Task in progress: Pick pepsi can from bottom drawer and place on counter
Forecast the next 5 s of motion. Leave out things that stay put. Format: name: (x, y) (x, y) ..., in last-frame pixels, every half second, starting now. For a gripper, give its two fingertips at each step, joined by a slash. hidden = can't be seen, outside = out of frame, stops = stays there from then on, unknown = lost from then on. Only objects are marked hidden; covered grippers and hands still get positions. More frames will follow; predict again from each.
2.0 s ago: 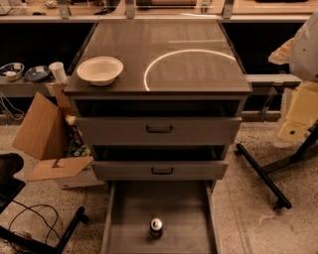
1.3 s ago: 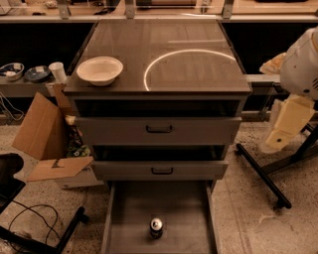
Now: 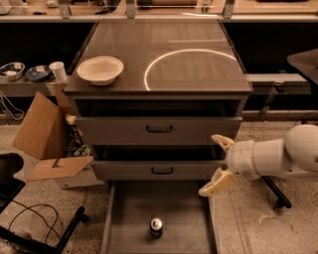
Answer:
robot gripper with yellow fingers: (200, 193)/(212, 137) (190, 201)/(204, 151) (186, 205)/(199, 157) (181, 209)/(193, 163) (172, 217)/(187, 174) (164, 225)/(180, 186) (163, 228)/(178, 190) (170, 230)/(180, 190) (177, 234)/(182, 192) stops

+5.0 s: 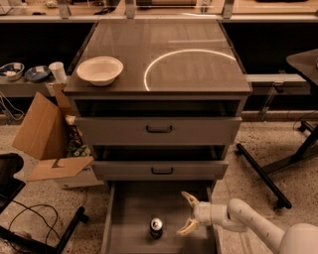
blue pepsi can: (157, 228) (157, 228) (157, 228) (157, 228) (157, 228) (155, 230) (154, 232) (154, 232) (154, 233) (157, 227) (161, 221)
robot gripper with yellow fingers: (177, 233)/(182, 192) (173, 237)/(175, 196) (168, 241)/(167, 199) (163, 245)/(162, 205) (156, 246)/(155, 212) (152, 243)/(152, 217) (149, 240)/(149, 222) (149, 240)/(149, 222) (149, 240)/(149, 221) (153, 235)/(152, 217) (158, 229)/(155, 211)

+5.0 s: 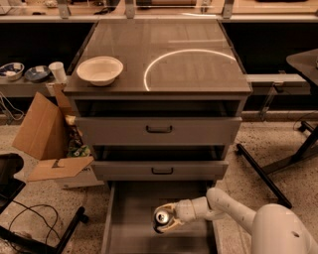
blue pepsi can: (161, 221) (169, 217) (179, 207) (189, 192) (196, 180) (200, 168) (206, 149) (204, 112) (193, 82) (186, 57) (185, 46)
robot gripper with yellow fingers: (158, 229)/(155, 211) (165, 225)/(161, 206) (175, 216)/(169, 196) (185, 202)/(179, 180) (191, 188)/(186, 166) (196, 175)/(190, 153) (201, 157)/(194, 134) (198, 116)/(193, 94) (186, 83)/(185, 64) (177, 55)/(180, 37) (176, 44)/(180, 26)

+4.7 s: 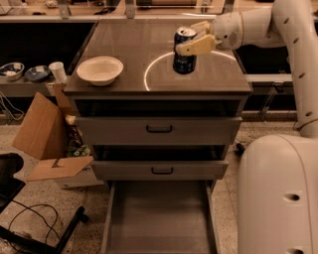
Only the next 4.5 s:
blue pepsi can: (185, 51) (185, 44) (177, 36) (165, 28) (153, 20) (148, 30) (147, 39) (148, 45) stops
robot gripper with yellow fingers: (176, 49)/(179, 31) (176, 42)/(180, 24) (168, 34)/(173, 17) (155, 25)/(160, 11) (142, 17)/(148, 4) (137, 26)/(142, 14) (136, 35)/(142, 23) (137, 40)/(143, 29) (138, 40)/(144, 29) (135, 41)/(144, 27)

